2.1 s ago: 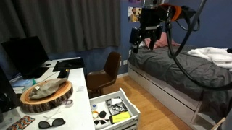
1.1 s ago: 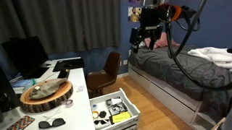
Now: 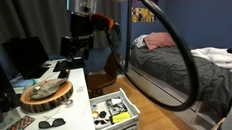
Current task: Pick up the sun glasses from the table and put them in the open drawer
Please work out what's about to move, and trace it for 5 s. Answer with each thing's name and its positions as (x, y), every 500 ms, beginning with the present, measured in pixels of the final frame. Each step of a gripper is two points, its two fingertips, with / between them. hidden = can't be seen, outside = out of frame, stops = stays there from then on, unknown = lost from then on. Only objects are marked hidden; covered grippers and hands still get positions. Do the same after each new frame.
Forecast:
gripper: (86, 58)/(72, 65) (79, 61)/(64, 68) (76, 61)/(63, 69) (67, 75)/(58, 85) (60, 91)/(51, 101) (56, 103)/(51, 114) (55, 103)/(50, 114) (60, 103)/(58, 113) (56, 105)/(55, 116) (52, 109)/(51, 120) (53, 112)/(52, 123)

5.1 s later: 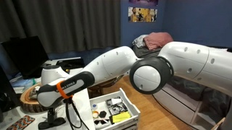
black sunglasses: (52, 122) (53, 123) (55, 123) (61, 122) (67, 120) (72, 118) (76, 117) (83, 114) (96, 115) (106, 116) (113, 116)
gripper: (53, 113)/(52, 123) (51, 116)/(51, 121) (50, 122)/(50, 122) (53, 122)/(52, 122) (60, 119)/(60, 119) (70, 115)/(69, 115) (71, 115)/(71, 115) (81, 109)/(80, 110) (90, 106)/(90, 106) (108, 107)/(108, 107) (110, 105)/(110, 105)

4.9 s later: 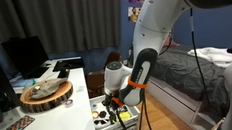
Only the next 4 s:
black sunglasses: (113, 116) (109, 115) (103, 117) (101, 118) (100, 119) stops
gripper: (110, 106)/(110, 106) (105, 104)/(105, 105) (99, 109)/(99, 109) (98, 112)/(98, 112) (99, 113)/(98, 115) (101, 105)/(96, 110) (110, 103)/(102, 111) (117, 99)/(108, 108) (117, 90)/(107, 99)

